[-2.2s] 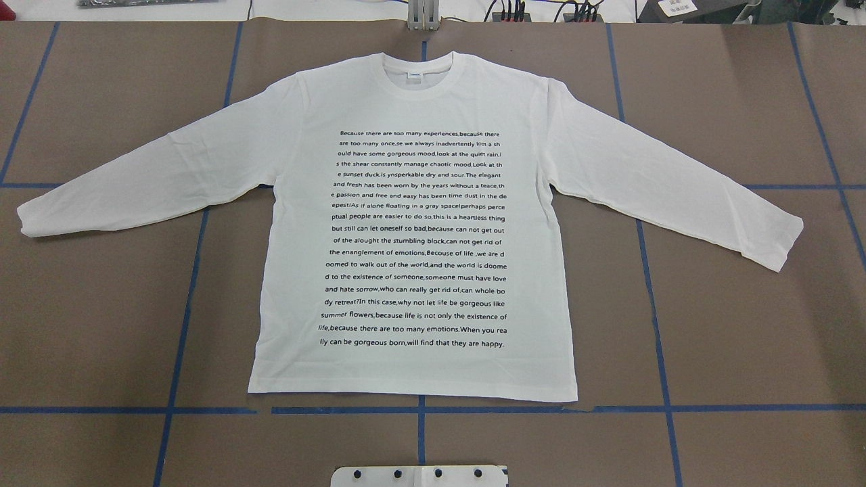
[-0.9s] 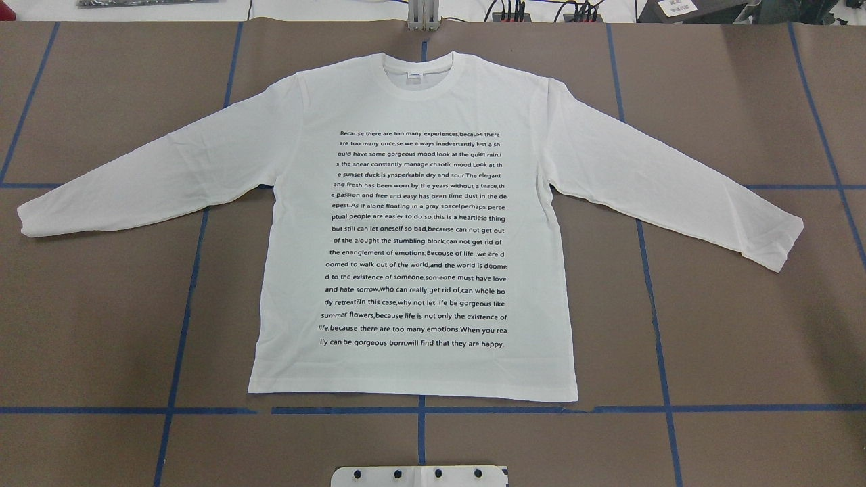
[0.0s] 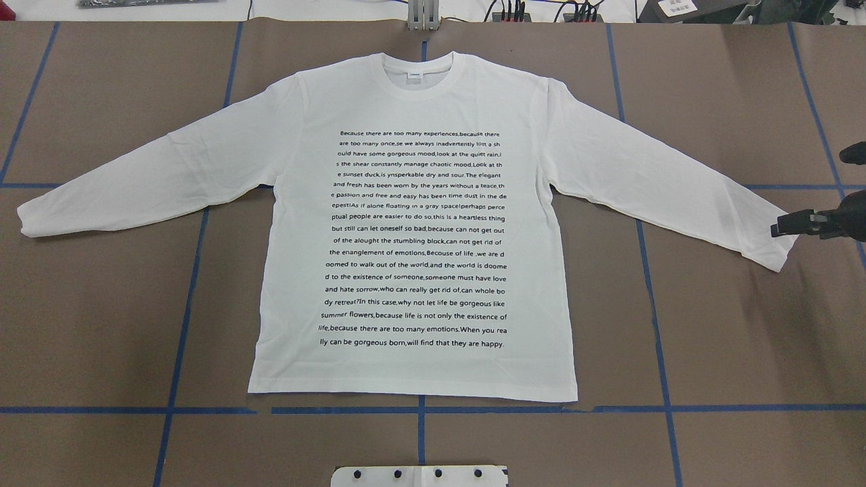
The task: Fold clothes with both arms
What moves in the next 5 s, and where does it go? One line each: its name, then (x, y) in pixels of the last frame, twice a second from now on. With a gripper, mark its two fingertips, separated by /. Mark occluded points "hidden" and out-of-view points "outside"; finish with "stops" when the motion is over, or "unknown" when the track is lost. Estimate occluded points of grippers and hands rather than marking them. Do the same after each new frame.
white long-sleeved printed shirt: (413, 221) (413, 221) (413, 221) (413, 221) (413, 221) (413, 220) (411, 219) (404, 216) (396, 217) (389, 221) (387, 224)
robot's right gripper: (772, 231)/(817, 233) (755, 245)/(794, 248) (763, 253)/(797, 256) (771, 257)/(790, 258) (773, 257)/(786, 258) (773, 253)/(774, 253) (763, 208)/(763, 208) (689, 118)/(689, 118) (577, 46)/(577, 46) (446, 24)/(447, 24) (353, 64)/(353, 64)

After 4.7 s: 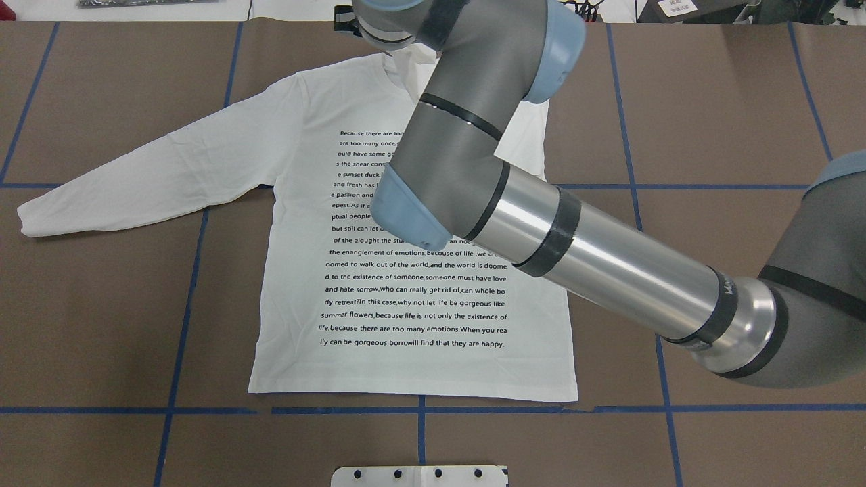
robot's left gripper: outside outside outside outside outside outside outside/(9, 221) outside/(29, 223) (6, 221)/(49, 225) (17, 230)/(57, 233) (35, 232)/(51, 233)
robot's right gripper: (387, 38)/(388, 39) (340, 99)/(340, 99) (322, 138)/(350, 137) (326, 133)/(380, 132) (423, 110)/(478, 107) (584, 100)/(637, 88) (653, 105)/(706, 90) stops

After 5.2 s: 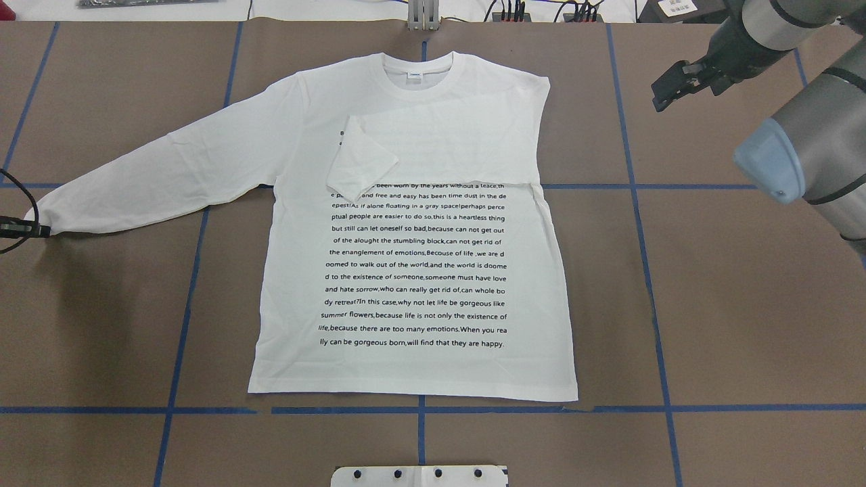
white long-sleeved printed shirt: (387, 225) (392, 225) (397, 226) (404, 228) (411, 230) stops
robot's left gripper: (42, 231)/(49, 231) (67, 214)/(68, 214) (145, 167)/(147, 166) (277, 116)/(279, 115) (391, 111)/(393, 110) (464, 158)/(466, 157) (479, 195)/(497, 189) (424, 204)/(474, 193) (332, 206)/(383, 205) (292, 201)/(341, 206) (287, 199)/(335, 205)
robot's right gripper: (657, 106)/(709, 91) (657, 105)/(710, 90) (659, 107)/(711, 91) (659, 107)/(712, 92) (659, 107)/(712, 92) (659, 107)/(712, 92) (659, 108)/(712, 93) (614, 123)/(667, 113) (538, 160)/(593, 156) (474, 176)/(526, 173) (455, 187)/(504, 183)

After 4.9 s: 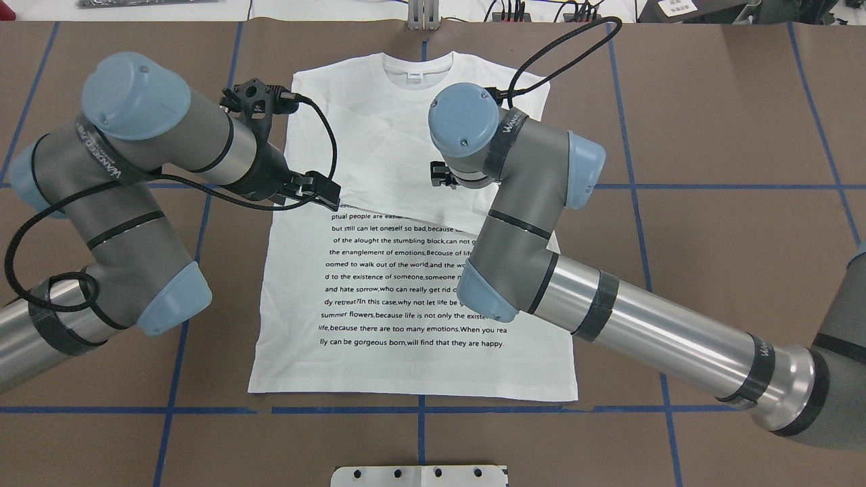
robot's left gripper: (287, 199)/(336, 206) (287, 199)/(335, 205) (287, 199)/(335, 205) (287, 199)/(336, 206) (274, 206)/(323, 212) (237, 248)/(288, 248) (236, 332)/(287, 327) (243, 368)/(289, 360) (250, 374)/(273, 370) (249, 390)/(272, 388) (257, 390)/(266, 390)
robot's right gripper: (456, 183)/(505, 180) (463, 194)/(509, 189) (489, 202)/(535, 191) (556, 193)/(602, 171) (565, 199)/(615, 181) (561, 269)/(618, 264) (555, 342)/(612, 341) (553, 353)/(610, 352) stops

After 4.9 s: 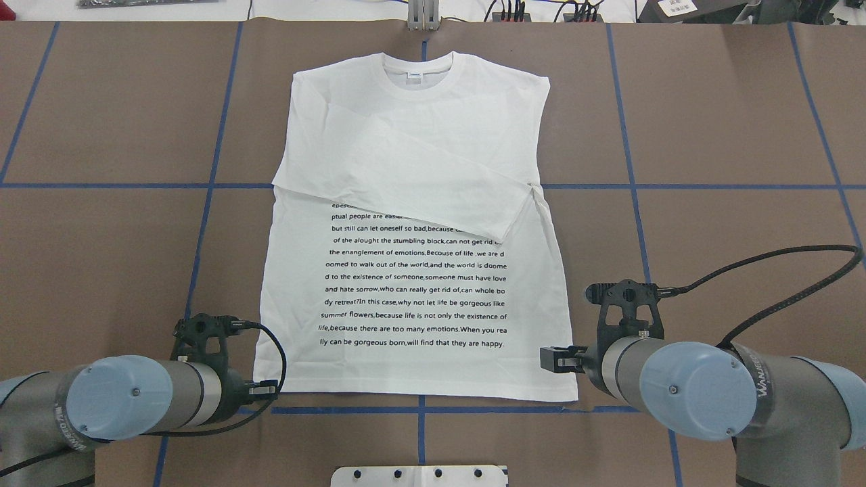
white long-sleeved printed shirt: (415, 231) (415, 231) (415, 231) (415, 231) (415, 231) (415, 231) (416, 232) (419, 262) (422, 280) (418, 221) (419, 213)
robot's left gripper: (254, 391)/(269, 390) (262, 388)/(263, 388) (264, 387)/(265, 387) (266, 387)/(267, 387) (267, 387)/(268, 387) (267, 387)/(269, 387) (268, 387)/(269, 386) (255, 409)/(256, 409) (233, 391)/(235, 391) (221, 255)/(223, 255) (229, 184)/(230, 184)
robot's right gripper: (554, 353)/(610, 353) (552, 358)/(608, 357) (547, 367)/(598, 368) (551, 380)/(580, 380) (552, 386)/(579, 386) (557, 387)/(574, 387) (566, 383)/(567, 383) (591, 396)/(592, 396) (623, 388)/(625, 388) (616, 267)/(618, 268) (609, 182)/(611, 182)

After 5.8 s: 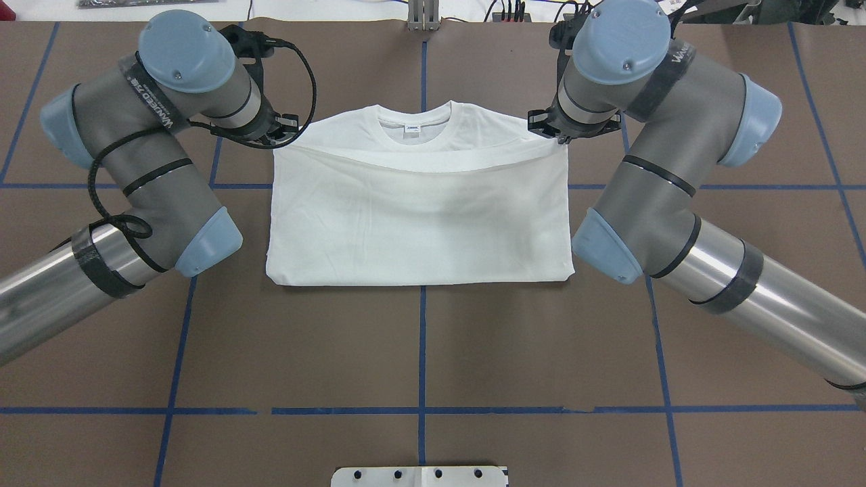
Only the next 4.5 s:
white long-sleeved printed shirt: (419, 200) (418, 198) (417, 194) (417, 193) (417, 193) (417, 193) (417, 193) (416, 194) (392, 196) (356, 199)
robot's left gripper: (270, 141)/(271, 141) (281, 127)/(282, 127) (278, 128)/(280, 128) (242, 144)/(283, 145) (231, 200)/(279, 201) (253, 236)/(295, 235) (266, 248)/(294, 247) (279, 254)/(289, 254) (255, 247)/(256, 247) (158, 171)/(158, 171)
robot's right gripper: (560, 137)/(562, 137) (547, 117)/(549, 117) (548, 117)/(551, 117) (528, 119)/(568, 116) (522, 120)/(572, 116) (523, 122)/(573, 118) (522, 122)/(572, 118) (522, 122)/(572, 118) (521, 123)/(571, 119) (517, 127)/(566, 123)

